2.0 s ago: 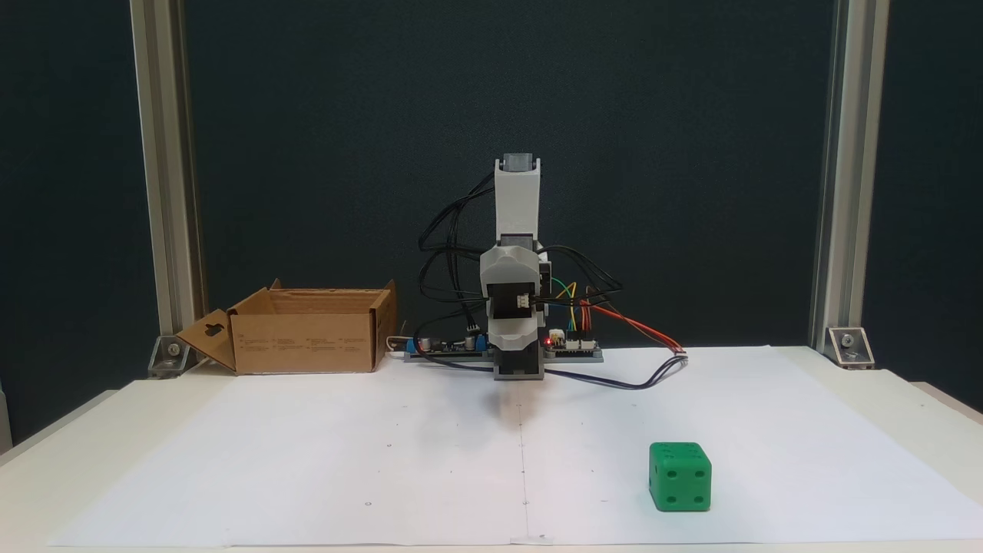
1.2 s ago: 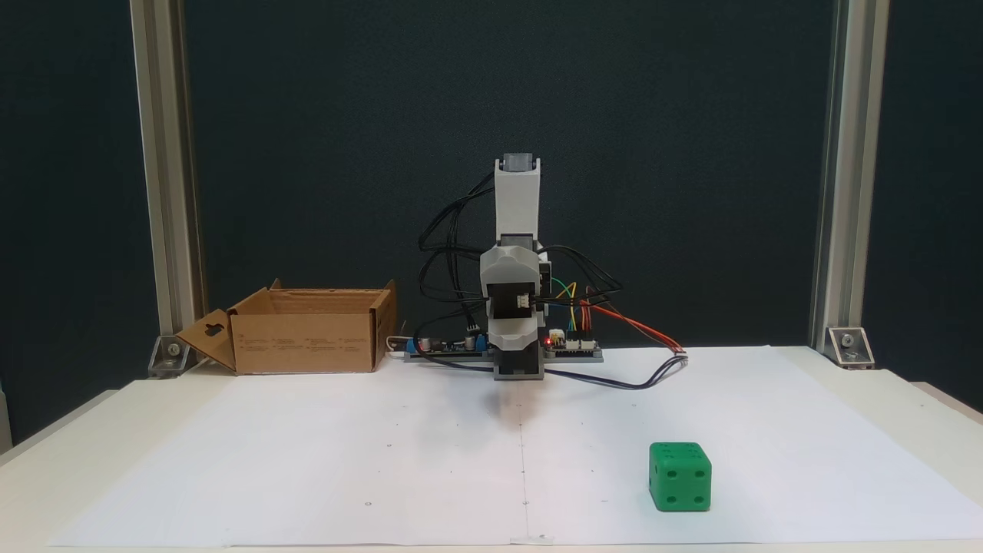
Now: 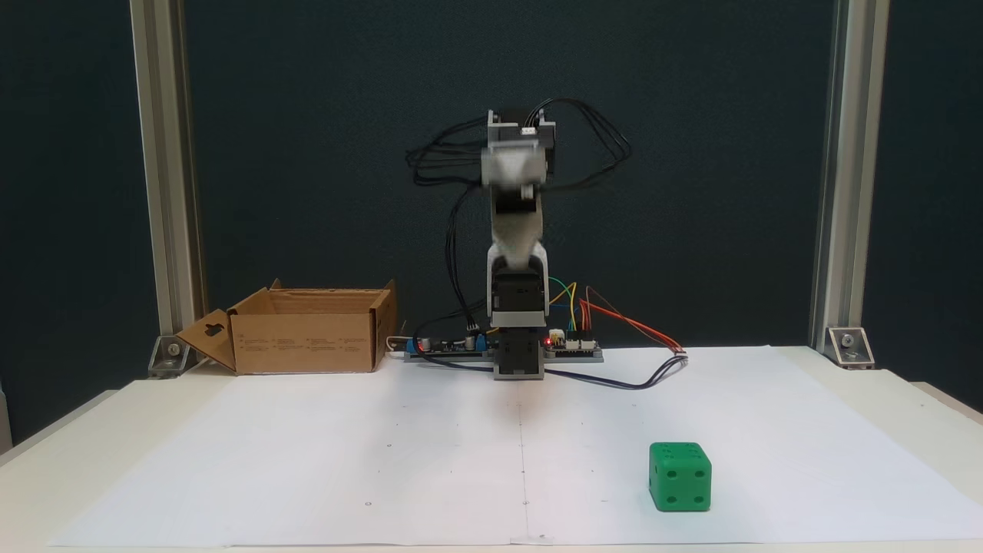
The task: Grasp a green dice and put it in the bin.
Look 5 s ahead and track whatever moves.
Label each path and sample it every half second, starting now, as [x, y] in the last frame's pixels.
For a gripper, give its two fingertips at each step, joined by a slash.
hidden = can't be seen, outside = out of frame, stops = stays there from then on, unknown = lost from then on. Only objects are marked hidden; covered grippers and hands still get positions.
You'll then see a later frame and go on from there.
gripper: [520, 183]/[524, 242] [568, 260]/[565, 268] [640, 270]/[630, 276] [693, 283]/[678, 292] [704, 353]/[687, 346] [696, 369]/[686, 358] [692, 378]/[686, 365] [689, 420]/[684, 397] [687, 442]/[682, 414] [693, 462]/[687, 432] [691, 472]/[686, 439]

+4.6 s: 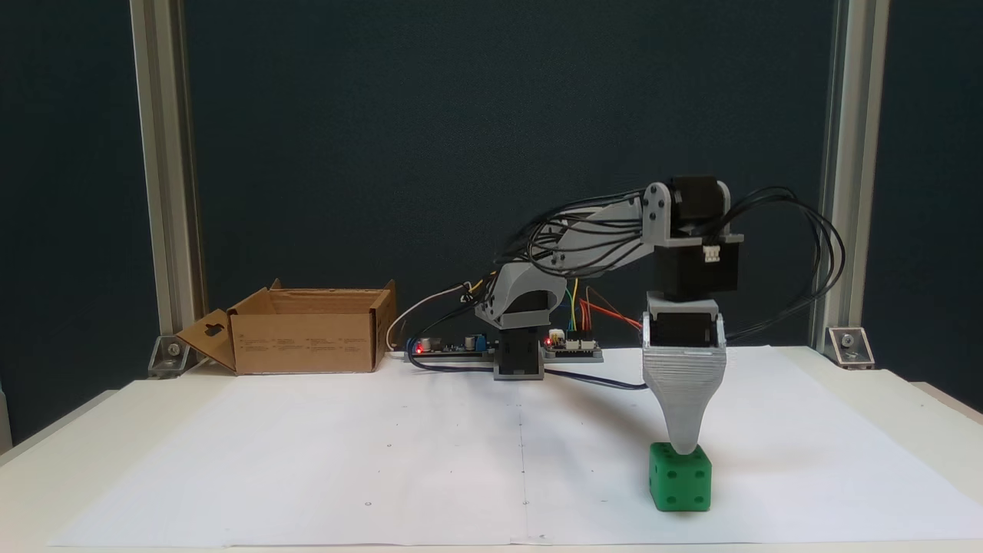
green dice: [680, 476] [680, 476] [680, 476] [680, 476] [680, 476] [680, 476] [680, 475] [677, 472] [669, 455] [627, 369] [586, 284]
gripper: [692, 467]/[687, 436] [691, 475]/[686, 442] [686, 500]/[682, 461] [679, 521]/[676, 478] [679, 523]/[676, 482] [682, 529]/[679, 489] [681, 527]/[679, 491] [679, 516]/[677, 494] [676, 513]/[675, 491] [686, 381]/[685, 375] [612, 321]/[618, 317]

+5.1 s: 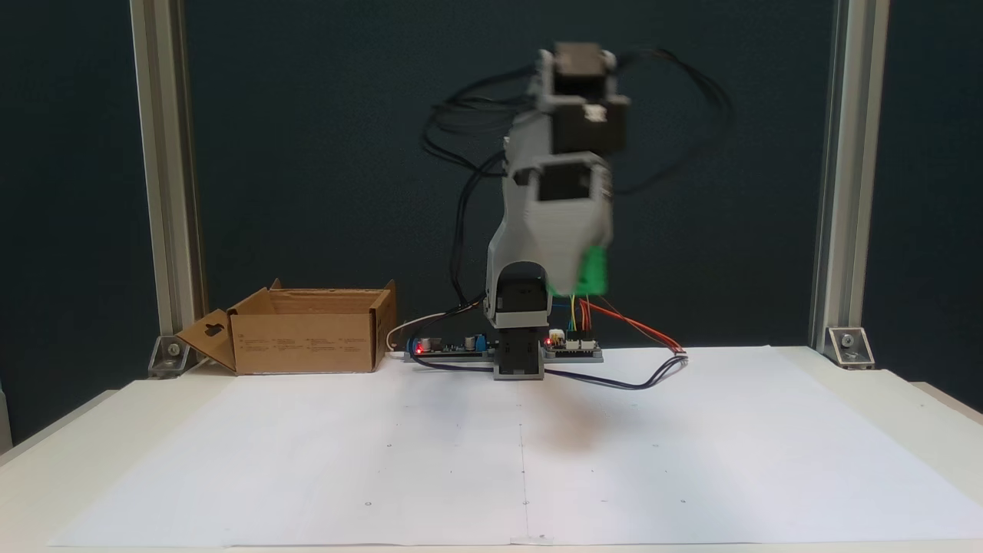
green dice: [578, 267] [441, 240] [401, 259] [362, 279] [338, 290] hidden hidden hidden hidden hidden hidden
gripper: [579, 309]/[590, 306] [412, 266]/[437, 267] [328, 261]/[355, 263] [317, 261]/[340, 265] [307, 303]/[330, 307] [303, 307]/[326, 310] [294, 305]/[320, 310] [252, 236]/[288, 261] [347, 133]/[385, 192] [581, 156]/[577, 216] [545, 198]/[550, 265]

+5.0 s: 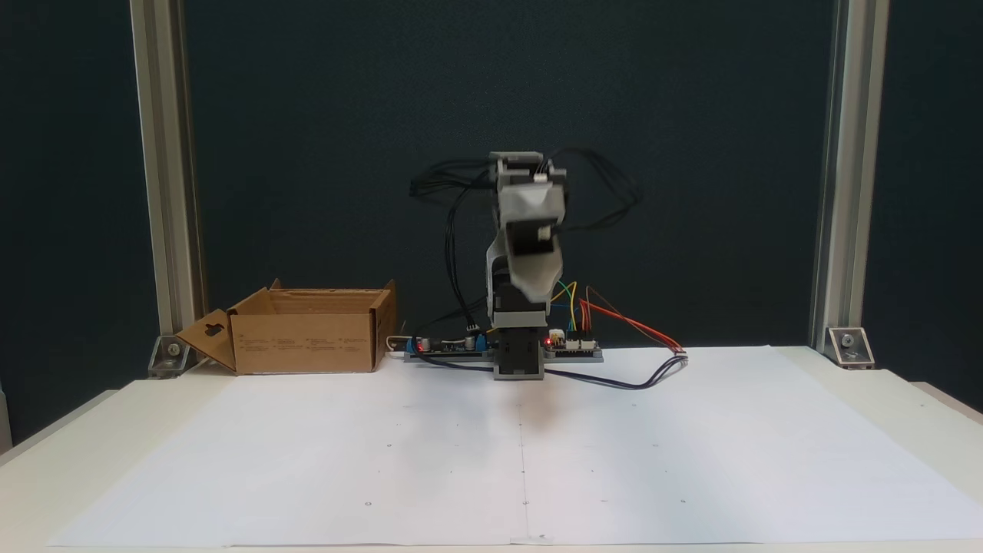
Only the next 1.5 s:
gripper: [545, 198]/[550, 265] [512, 247]/[519, 315] [516, 239]/[522, 307] [517, 217]/[523, 285]

